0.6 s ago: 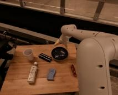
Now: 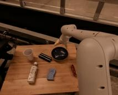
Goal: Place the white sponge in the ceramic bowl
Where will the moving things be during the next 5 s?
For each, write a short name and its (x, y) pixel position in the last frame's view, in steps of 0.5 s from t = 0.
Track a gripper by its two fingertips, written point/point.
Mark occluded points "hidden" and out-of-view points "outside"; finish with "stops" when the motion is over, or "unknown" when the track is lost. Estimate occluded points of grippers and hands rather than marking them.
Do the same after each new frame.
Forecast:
robot's right gripper: (55, 46)/(66, 48) (55, 46)/(66, 48) (55, 46)/(66, 48) (56, 47)/(67, 49) (56, 48)/(68, 50) (57, 49)/(68, 51) (57, 50)/(69, 52) (56, 52)/(68, 53) (56, 53)/(68, 55) (55, 55)/(68, 56) (53, 58)/(66, 59)

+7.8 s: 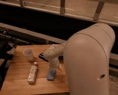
robot's right gripper: (49, 71)/(62, 71) (47, 72)/(60, 71) (47, 73)/(59, 73) (50, 74)/(56, 74) (52, 71)/(55, 71) (50, 70)/(57, 70) (45, 71)/(57, 70) (45, 72)/(57, 71) (47, 74)/(57, 74) (50, 74)/(54, 74) (52, 73)/(53, 73)

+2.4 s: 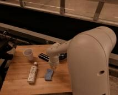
blue-gray sponge: (49, 75) (50, 75) (51, 75) (51, 75) (52, 76) (53, 76) (53, 74) (53, 73) (53, 72) (55, 64) (57, 53)
robot's right gripper: (51, 70)/(57, 70) (45, 71)/(57, 70) (45, 72)/(57, 71) (46, 74)/(57, 74) (50, 74)/(55, 74) (52, 73)/(53, 73) (52, 71)/(53, 71) (52, 70)/(53, 70) (52, 70)/(53, 70) (53, 64)/(54, 64) (56, 50)/(58, 50)

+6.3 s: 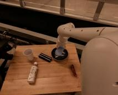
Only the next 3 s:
blue-gray sponge: (60, 51) (60, 49) (60, 48) (59, 49) (59, 49) (58, 49) (58, 49)
robot's right gripper: (59, 48)/(60, 48) (59, 47)/(60, 47) (59, 44)/(62, 45) (58, 46)/(60, 46) (56, 46)/(62, 47) (55, 46)/(63, 47) (55, 46)/(63, 47)

